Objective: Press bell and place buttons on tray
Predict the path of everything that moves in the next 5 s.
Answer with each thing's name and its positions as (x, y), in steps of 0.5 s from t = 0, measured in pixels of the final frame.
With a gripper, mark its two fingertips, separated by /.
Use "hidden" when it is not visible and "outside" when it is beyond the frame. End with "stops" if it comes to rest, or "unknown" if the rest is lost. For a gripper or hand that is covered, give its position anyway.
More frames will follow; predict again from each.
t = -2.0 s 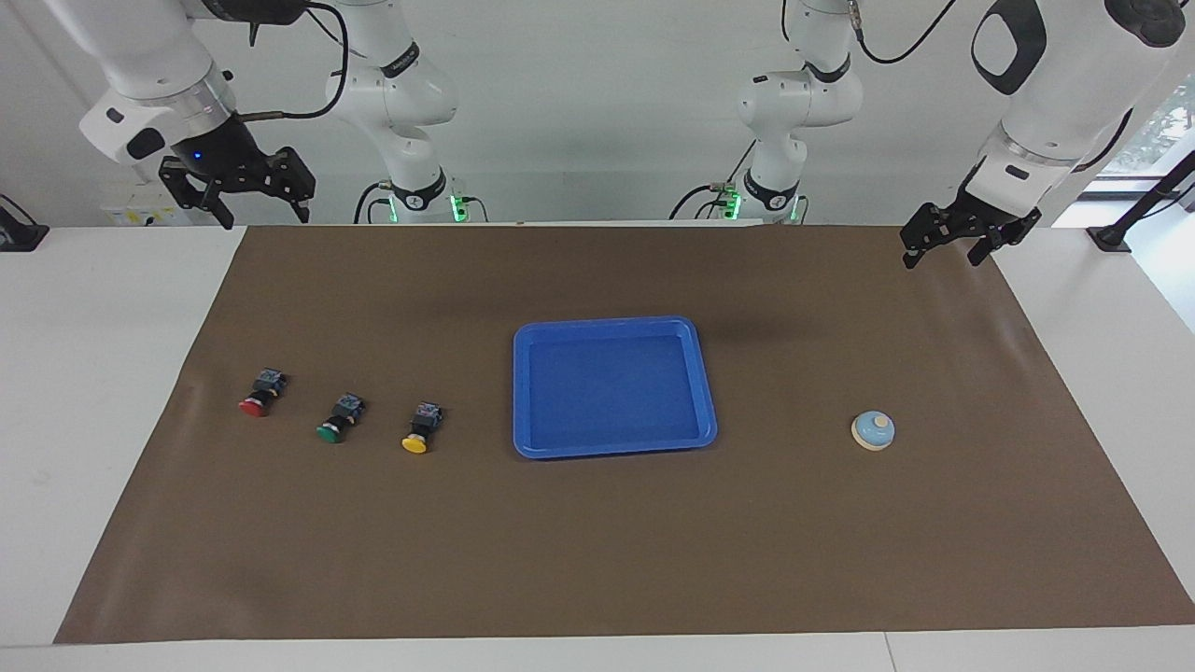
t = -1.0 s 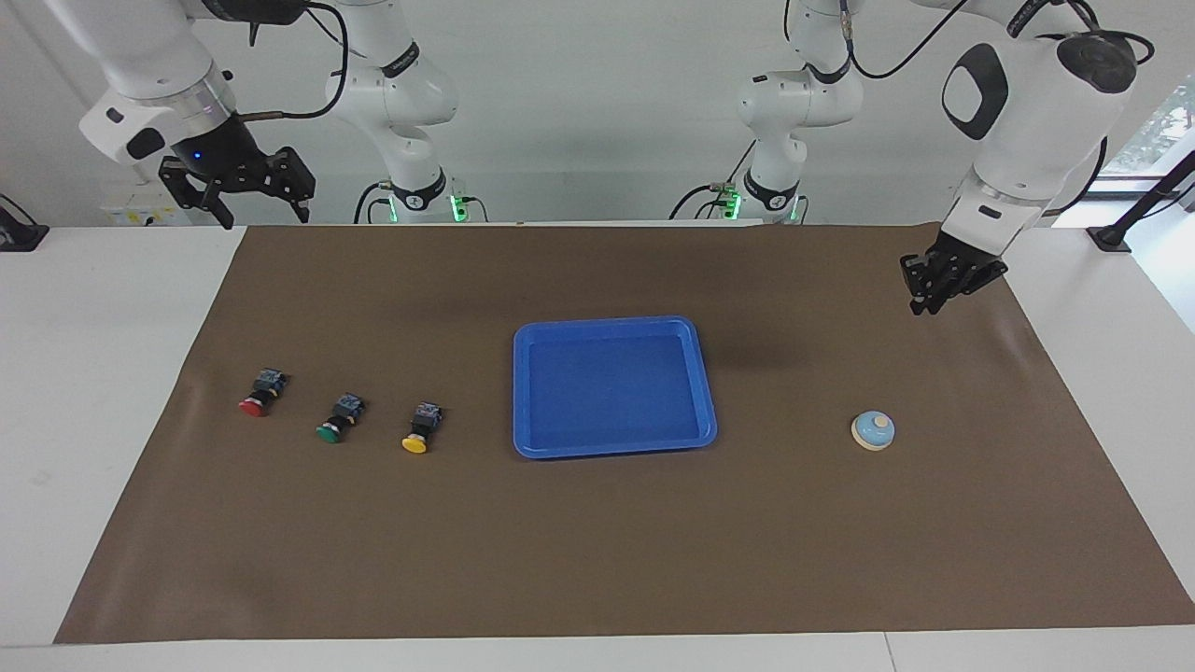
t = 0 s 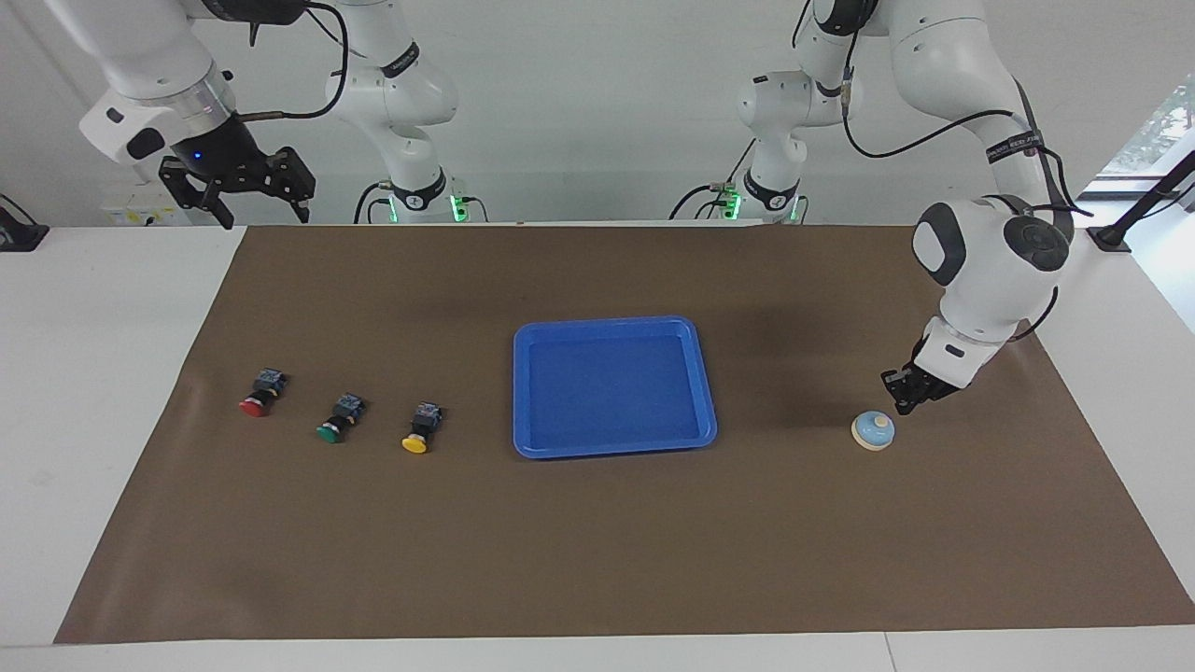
robot's left gripper: (908, 409)/(908, 409) (900, 413)/(901, 413) (892, 428)/(892, 428) (892, 426)/(893, 426) (919, 360)/(938, 359) (915, 277)/(974, 272) (919, 263)/(979, 258) stops
robot's right gripper: (230, 222)/(301, 217) (230, 222)/(301, 217) (231, 222)/(301, 217) (231, 222)/(301, 216) (238, 228)/(308, 223) (318, 295)/(379, 297) (370, 388)/(423, 395) (390, 429)/(440, 437) (397, 429)/(446, 436) (414, 434)/(436, 437) (415, 430)/(438, 433)

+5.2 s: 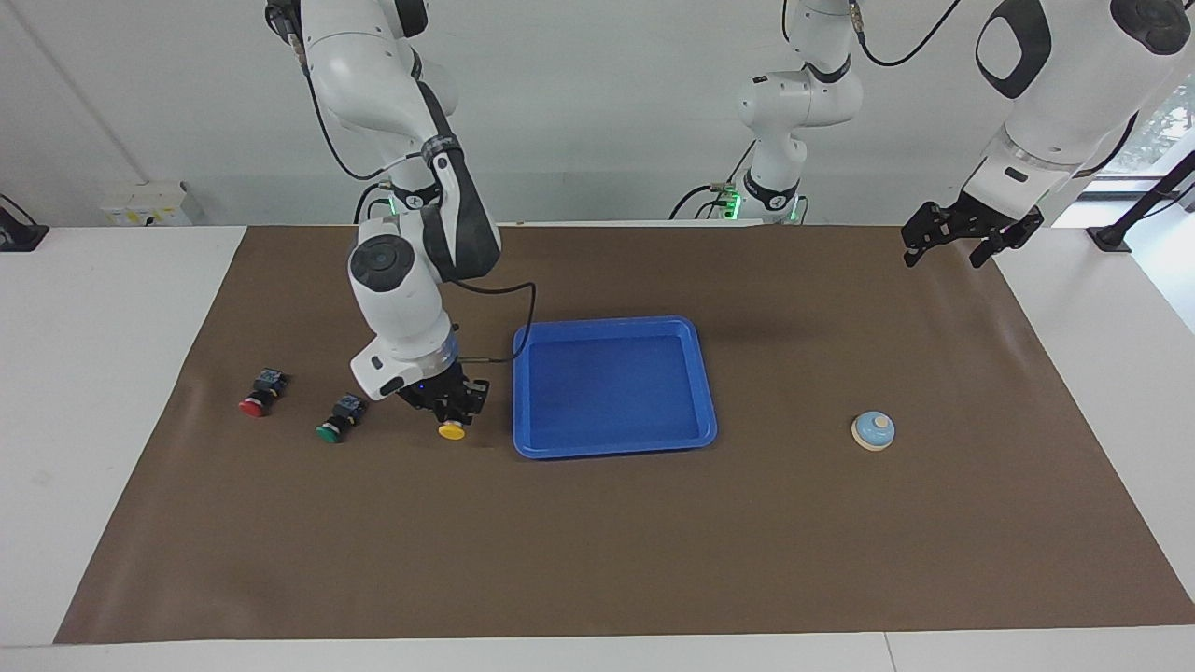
yellow push button: (454, 414) (564, 381) (565, 388) stops
robot's right gripper: (440, 419)/(463, 422) (554, 385)/(577, 383) (552, 397)/(574, 396) (542, 396)/(581, 395) (480, 384)/(533, 392) (344, 386)/(397, 401) (324, 406)/(369, 423) (330, 418)/(369, 433) (337, 420)/(368, 432) (344, 422)/(363, 430) (350, 418)/(370, 425)

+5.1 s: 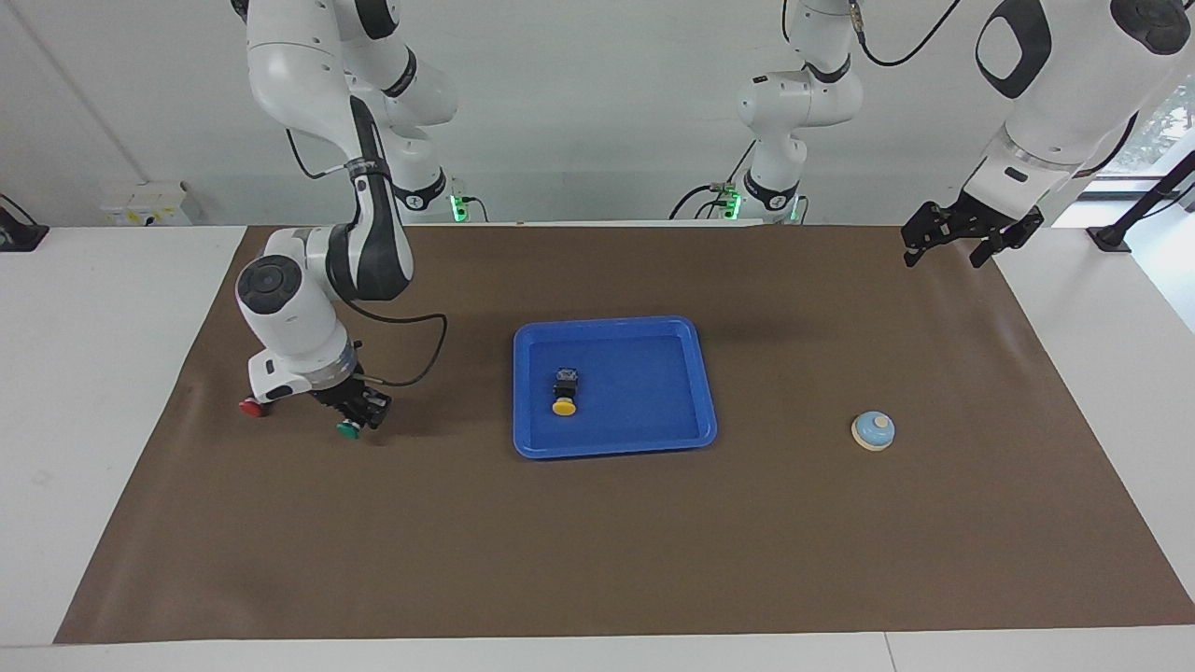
green push button: (358, 414) (465, 397) (586, 368) (617, 374) (611, 383) stops
robot's right gripper: (353, 417)/(374, 424) (454, 401)/(476, 408) (575, 372)/(597, 376) (607, 383)/(628, 386) (597, 385)/(629, 389) (587, 366)/(637, 377) (457, 363)/(510, 382) (282, 369)/(337, 385) (217, 376)/(268, 387) (235, 382)/(283, 393) (250, 387)/(282, 394)

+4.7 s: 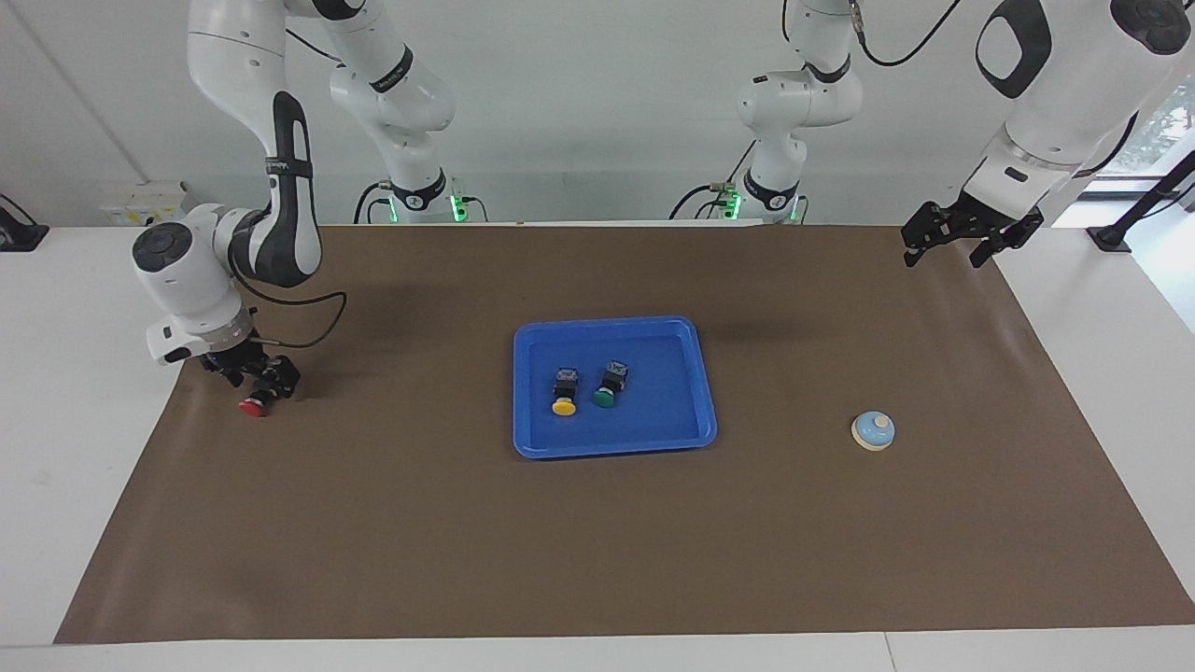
red push button: (263, 392) (264, 392) (280, 395) (406, 385) (576, 352) (659, 362) (665, 371) stops
robot's right gripper: (238, 384)/(286, 394) (256, 390)/(277, 394) (269, 392)/(291, 395) (400, 379)/(423, 383) (572, 345)/(595, 347) (650, 361)/(672, 362) (658, 369)/(679, 370) (653, 372)/(680, 372) (613, 352)/(664, 357) (461, 341)/(520, 349) (342, 324)/(406, 319)

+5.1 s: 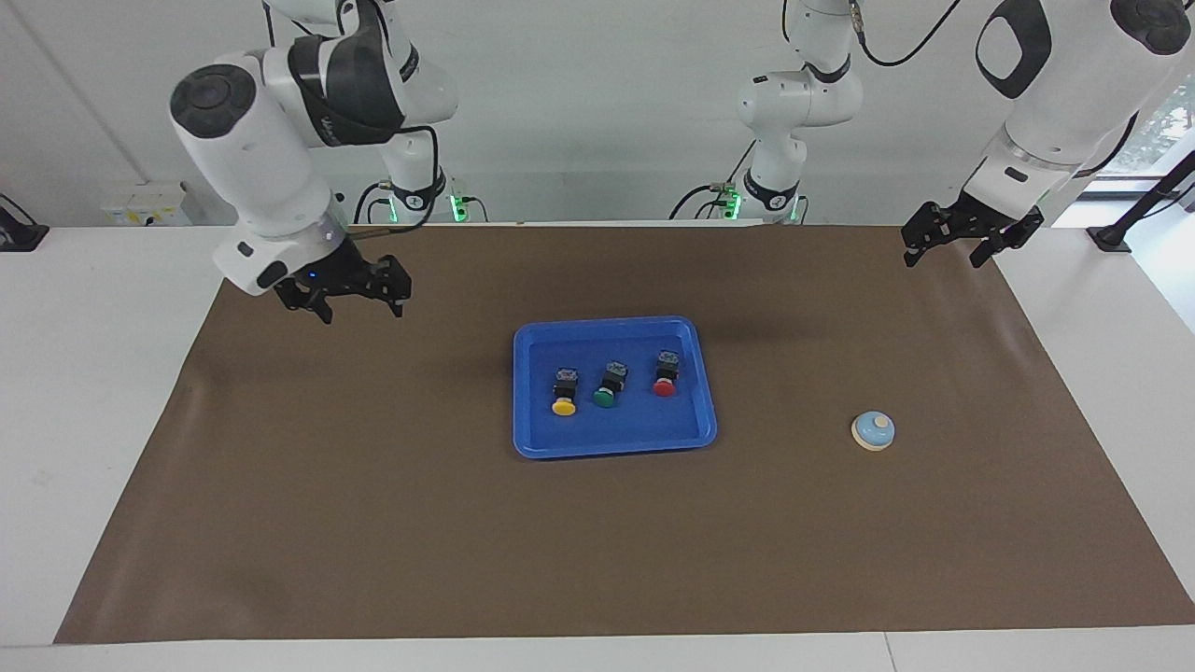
robot's left gripper: (915, 260)/(977, 259) (912, 255)/(975, 255) (922, 313)/(939, 312) (913, 402)/(913, 402) (900, 418)/(901, 418) (893, 427)/(893, 427) (898, 424)/(899, 423) (944, 338)/(978, 333) (950, 257)/(1010, 249) stops
robot's right gripper: (328, 316)/(393, 310) (256, 219)/(327, 217) (244, 229)/(314, 228) (253, 229)/(322, 227) stops

